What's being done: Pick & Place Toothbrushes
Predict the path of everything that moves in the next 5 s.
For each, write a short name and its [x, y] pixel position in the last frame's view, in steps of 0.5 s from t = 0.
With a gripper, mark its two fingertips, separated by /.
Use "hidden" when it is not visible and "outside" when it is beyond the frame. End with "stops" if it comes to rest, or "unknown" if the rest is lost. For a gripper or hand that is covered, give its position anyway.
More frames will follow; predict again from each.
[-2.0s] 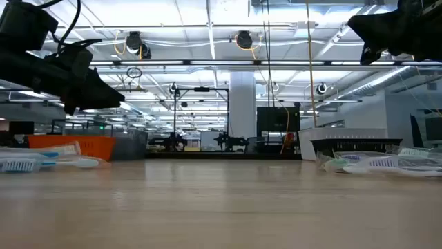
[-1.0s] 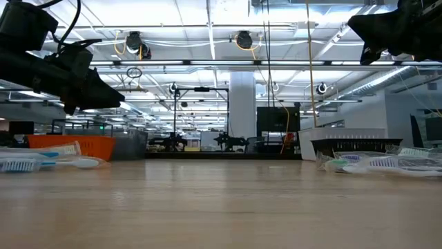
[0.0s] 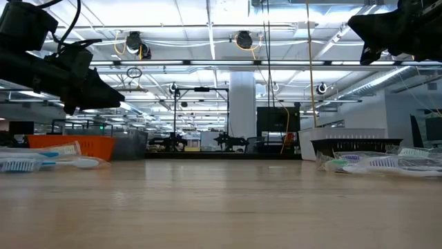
green wrapped toothbrush: [424, 154] [424, 154] [424, 154] [424, 154] [424, 154] [424, 154] [424, 155] [424, 156] [424, 157] [404, 137] [394, 121]
purple wrapped toothbrush: [420, 160] [420, 160] [420, 160] [420, 160] [420, 160] [420, 160] [420, 160] [420, 160] [421, 161] [404, 141] [391, 126]
robot's left gripper: [122, 103]/[126, 98] [123, 100]/[127, 94] [126, 85]/[130, 77] [127, 80]/[130, 72] stops
robot's right gripper: [349, 36]/[348, 37] [357, 8]/[356, 9] [343, 45]/[342, 47] [365, 91]/[365, 92] [401, 122]/[401, 123] [409, 132]/[407, 138] [412, 140]/[409, 148] [412, 146]/[408, 154] [415, 151]/[413, 154] [398, 133]/[398, 133] [374, 108]/[374, 108]

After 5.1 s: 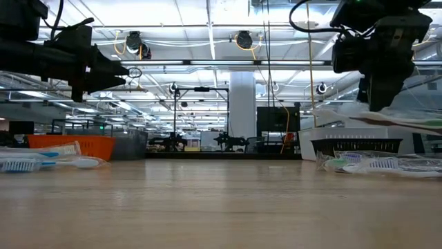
green wrapped toothbrush: [392, 118] [385, 113] [326, 82] [284, 59] [267, 49] [267, 48] [268, 47] [270, 46] [272, 48] [261, 35] [231, 36]
purple wrapped toothbrush: [389, 123] [381, 118] [319, 83] [284, 63] [269, 55] [269, 54] [269, 53] [270, 52] [270, 53] [261, 113] [255, 155]
robot's left gripper: [127, 80]/[130, 71] [127, 80]/[130, 71] [135, 63]/[135, 50] [183, 56]/[185, 44] [242, 56]/[248, 44] [253, 57]/[260, 45] [266, 57]/[273, 44] [278, 61]/[286, 51] [282, 59]/[283, 57] [267, 45]/[267, 44] [232, 38]/[233, 37]
robot's right gripper: [372, 107]/[372, 107] [352, 97]/[352, 97] [294, 47]/[294, 47] [267, 20]/[267, 20] [266, 20]/[266, 20] [266, 20]/[266, 20] [266, 18]/[266, 18] [266, 23]/[266, 23] [267, 24]/[267, 24] [267, 18]/[267, 20] [271, 26]/[269, 33]

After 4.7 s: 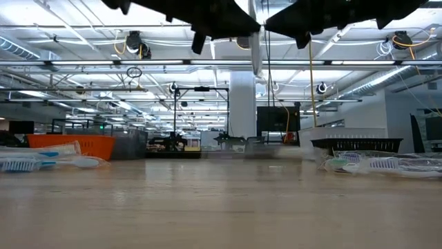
green wrapped toothbrush: [254, 26] [215, 42] [176, 57] [144, 74] [128, 90] [123, 103] [118, 115] [114, 127] [116, 131] hidden hidden
purple wrapped toothbrush: [254, 152] [255, 156] [256, 160] stops
robot's left gripper: [257, 29]/[258, 29] [211, 41]/[211, 40] [168, 56]/[168, 56] [143, 78]/[143, 78] [125, 94]/[125, 94] [113, 118]/[113, 118] [108, 125]/[109, 126] [106, 125]/[107, 126] [104, 126]/[106, 129] [96, 123]/[99, 128] [78, 111]/[81, 112]
robot's right gripper: [268, 21]/[267, 26] [272, 26]/[270, 32] [275, 21]/[273, 27] [276, 23]/[274, 29] stops

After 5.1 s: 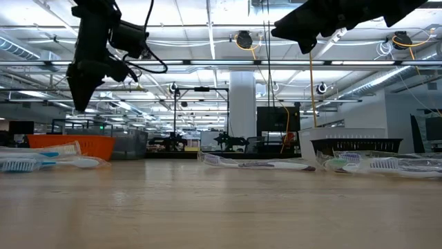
orange wrapped toothbrush: [26, 151] [26, 151] [26, 151] [27, 152] [40, 145] [86, 116] [177, 59] [231, 35] [248, 37] [250, 34] [264, 43]
robot's left gripper: [74, 109]/[77, 110] [30, 130]/[31, 132] [13, 153]/[15, 157] [18, 160]/[20, 163] [32, 151]/[32, 151] [95, 115]/[95, 115] [198, 50]/[198, 50] [237, 31]/[237, 31] [251, 32]/[251, 32] [253, 25]/[253, 25] [251, 30]/[252, 27]
robot's right gripper: [277, 26]/[274, 32] [278, 30]/[275, 36] [278, 30]/[275, 35] [278, 30]/[275, 35] [278, 30]/[275, 35] [278, 30]/[275, 35] [270, 28]/[268, 34] [251, 11]/[250, 18] [250, 14]/[249, 20] [249, 14]/[249, 19] [248, 18]/[248, 19]

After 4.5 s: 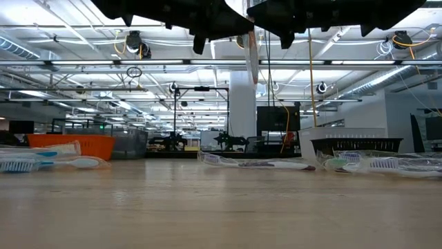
orange wrapped toothbrush: [250, 34] [264, 43] [277, 53] [296, 64] [322, 77] [340, 94] [339, 110] [339, 118] hidden hidden hidden
robot's left gripper: [253, 25]/[253, 25] [251, 30]/[252, 27] [245, 44]/[251, 35] [244, 45]/[251, 34] stops
robot's right gripper: [249, 14]/[249, 19] [248, 18]/[248, 19] [258, 24]/[258, 24] [292, 47]/[292, 47] [314, 65]/[314, 65] [331, 83]/[331, 83] [333, 102]/[333, 102] [332, 108]/[333, 108] [331, 117]/[335, 113] [323, 112]/[328, 108] [303, 103]/[305, 105]

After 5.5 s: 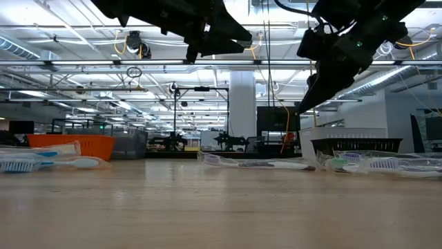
purple wrapped toothbrush: [257, 163] [257, 163] [257, 163] [256, 163] [253, 136] [249, 109] [252, 67] [254, 26] [255, 15] [254, 11] [250, 16]
robot's left gripper: [243, 48]/[251, 37] [243, 50]/[250, 39] [243, 50]/[250, 39] [243, 50]/[250, 39] [243, 50]/[250, 39] [243, 50]/[250, 39] [243, 49]/[250, 39] [243, 49]/[250, 38] [250, 25]/[256, 10] [253, 10]/[256, 2] [254, 9]/[255, 9]
robot's right gripper: [303, 106]/[300, 109] [297, 134]/[293, 135] [293, 160]/[290, 157] [294, 173]/[293, 170] [287, 164]/[287, 164] [274, 113]/[275, 113] [275, 77]/[275, 77] [274, 38]/[275, 38] [274, 27]/[274, 28] stops

